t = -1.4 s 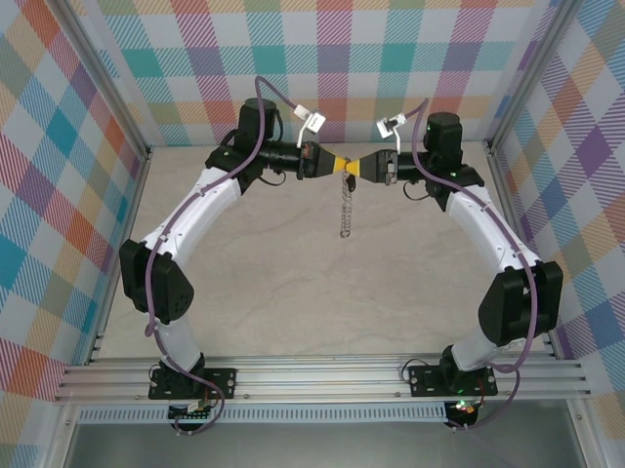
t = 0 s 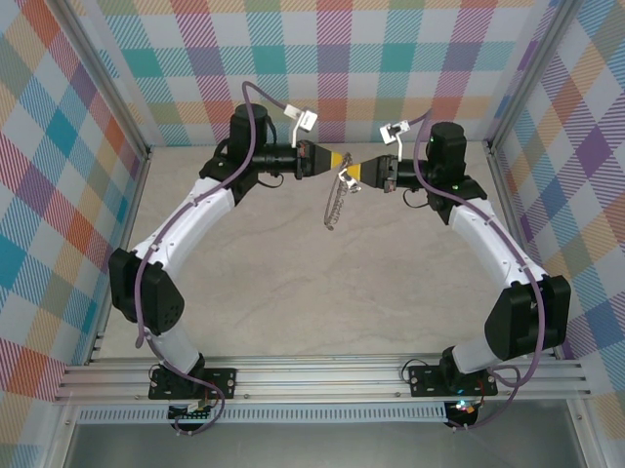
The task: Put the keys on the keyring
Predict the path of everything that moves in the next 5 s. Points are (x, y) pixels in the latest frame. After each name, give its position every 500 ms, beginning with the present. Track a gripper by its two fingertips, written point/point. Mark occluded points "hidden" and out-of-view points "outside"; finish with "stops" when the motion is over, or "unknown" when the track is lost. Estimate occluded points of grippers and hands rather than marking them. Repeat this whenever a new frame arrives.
robot's right gripper: (349, 171)/(349, 171) (339, 171)/(339, 171) (357, 174)/(364, 172) (367, 170)/(375, 172) (362, 163)/(364, 165) (341, 174)/(343, 175) (356, 179)/(359, 180) (366, 169)/(377, 170) (358, 159)/(361, 159) (357, 157)/(359, 156) (350, 158)/(352, 157)

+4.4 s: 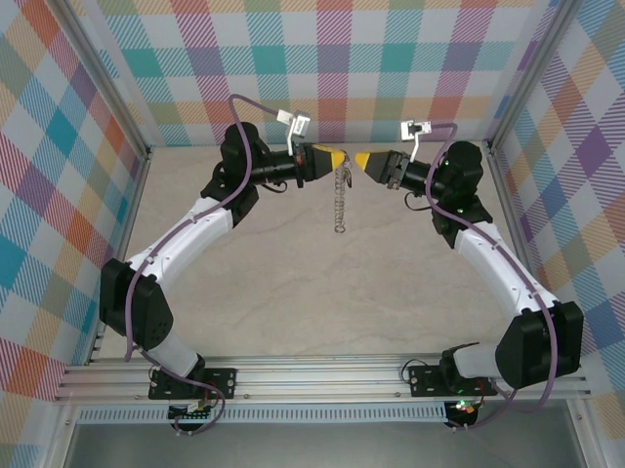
black-headed key: (349, 176) (348, 176) (348, 176) (347, 178) (351, 178) (353, 181) (351, 186) stops
robot's left gripper: (343, 157)/(344, 157) (343, 156)/(344, 157) (344, 157)/(344, 157) (344, 157)/(344, 157) (335, 150)/(341, 156) (337, 150)/(339, 156) (339, 166)/(341, 170) (341, 166)/(342, 170) stops
robot's right gripper: (357, 157)/(359, 156) (350, 158)/(353, 157) (349, 155)/(351, 154) (347, 157)/(347, 157) (352, 156)/(352, 156) (349, 165)/(349, 165) stops

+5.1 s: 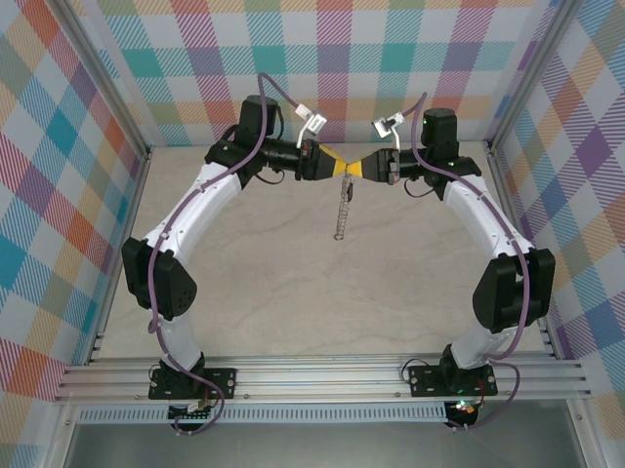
metal keyring holder with rings: (344, 204) (344, 205) (343, 205) (346, 204) (350, 199) (351, 198) (345, 199) (342, 198) (338, 192) (335, 192) (332, 194)
robot's right gripper: (348, 170)/(348, 170) (348, 170)/(348, 170) (348, 169)/(348, 169) (349, 170)/(349, 169) (367, 177)/(374, 173) (367, 179)/(374, 174) (358, 174)/(362, 170) (355, 175)/(355, 175) (353, 176)/(353, 176) (352, 176)/(352, 176) (348, 178)/(348, 177)

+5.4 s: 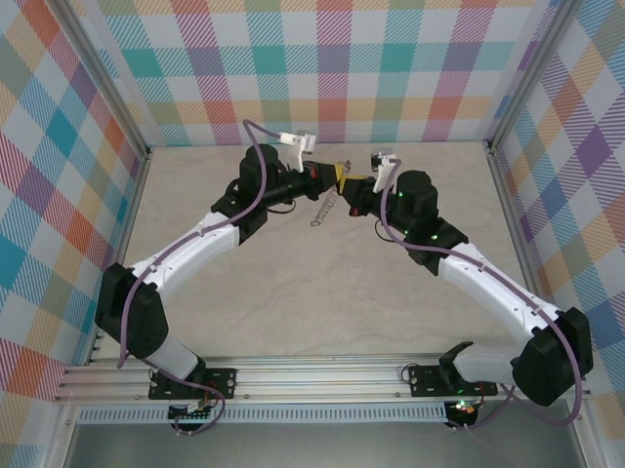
metal keyring holder with rings: (330, 195) (327, 193) (338, 195) (345, 198) (349, 202) (350, 208) (358, 204) (355, 202) (349, 205) (352, 204) (357, 202)
black-headed key: (340, 184) (339, 179) (345, 179) (351, 185) (355, 188) stops
robot's left gripper: (342, 169)/(342, 169) (338, 163)/(338, 164) (344, 166)/(344, 166) (349, 173)/(349, 173) (351, 171)/(351, 171) stops
robot's right gripper: (341, 180)/(342, 180) (335, 175)/(335, 175) (338, 184)/(356, 178) (373, 168)/(388, 167) (364, 171)/(370, 170) (360, 169)/(363, 168) (360, 168)/(360, 168) (362, 173)/(365, 173) (363, 173)/(365, 172) stops

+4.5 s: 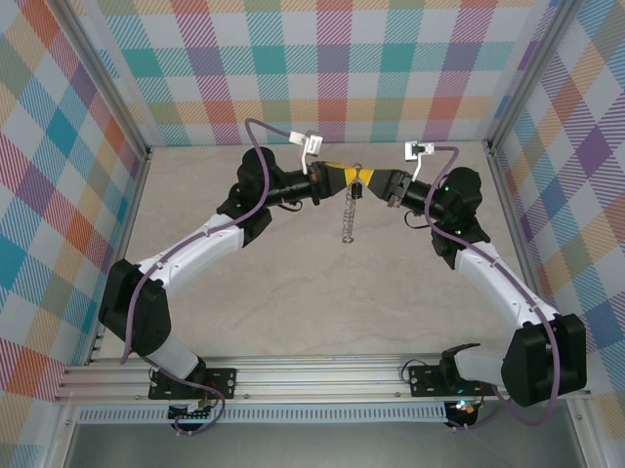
metal keyring holder with rings: (352, 204) (357, 202) (352, 205) (346, 204) (343, 210) (343, 218) (345, 220) (341, 214) stops
black-headed key: (357, 188) (357, 187) (355, 187) (351, 187) (347, 196) (347, 204) stops
robot's left gripper: (354, 171)/(354, 171) (354, 169)/(355, 169) (355, 170)/(355, 170) (340, 155)/(346, 159) (333, 145)/(337, 152) (337, 172)/(339, 177) (340, 178)/(342, 182) (337, 173)/(340, 179) (341, 172)/(343, 179) (343, 174)/(345, 180) (344, 179)/(347, 184)
robot's right gripper: (361, 173)/(362, 172) (361, 169)/(362, 169) (361, 168)/(361, 168) (359, 165)/(359, 165) (352, 175)/(352, 174) (350, 184)/(350, 184) stops

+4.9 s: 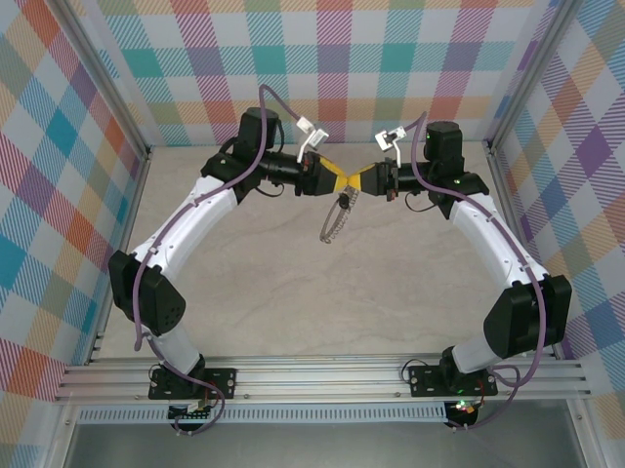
metal keyring holder with rings: (339, 214) (340, 216) (348, 220) (354, 223) (348, 217) (346, 214) (343, 210) (348, 199) (352, 192) (347, 185) (349, 181)
black-headed key: (344, 201) (344, 202) (349, 205) (356, 210) (349, 205) (345, 201) (341, 197) (347, 185) (353, 177) (351, 170) (352, 164)
robot's left gripper: (344, 177)/(347, 183) (345, 182)/(346, 185) (349, 187)/(349, 187) (355, 194)/(355, 194) (347, 185)/(347, 185) (339, 182)/(339, 182) (337, 179)/(337, 180) (344, 166)/(344, 166) (350, 159)/(350, 159) (348, 151)/(348, 151) (350, 143)/(350, 143)
robot's right gripper: (349, 181)/(349, 180) (349, 180)/(349, 180) (351, 185)/(351, 185) (355, 188)/(360, 181) (363, 176)/(380, 173) (389, 179)/(418, 190) (397, 186)/(427, 196) (386, 190)/(415, 197) (379, 193)/(397, 201) (351, 203)/(366, 207) (353, 195)/(371, 197)

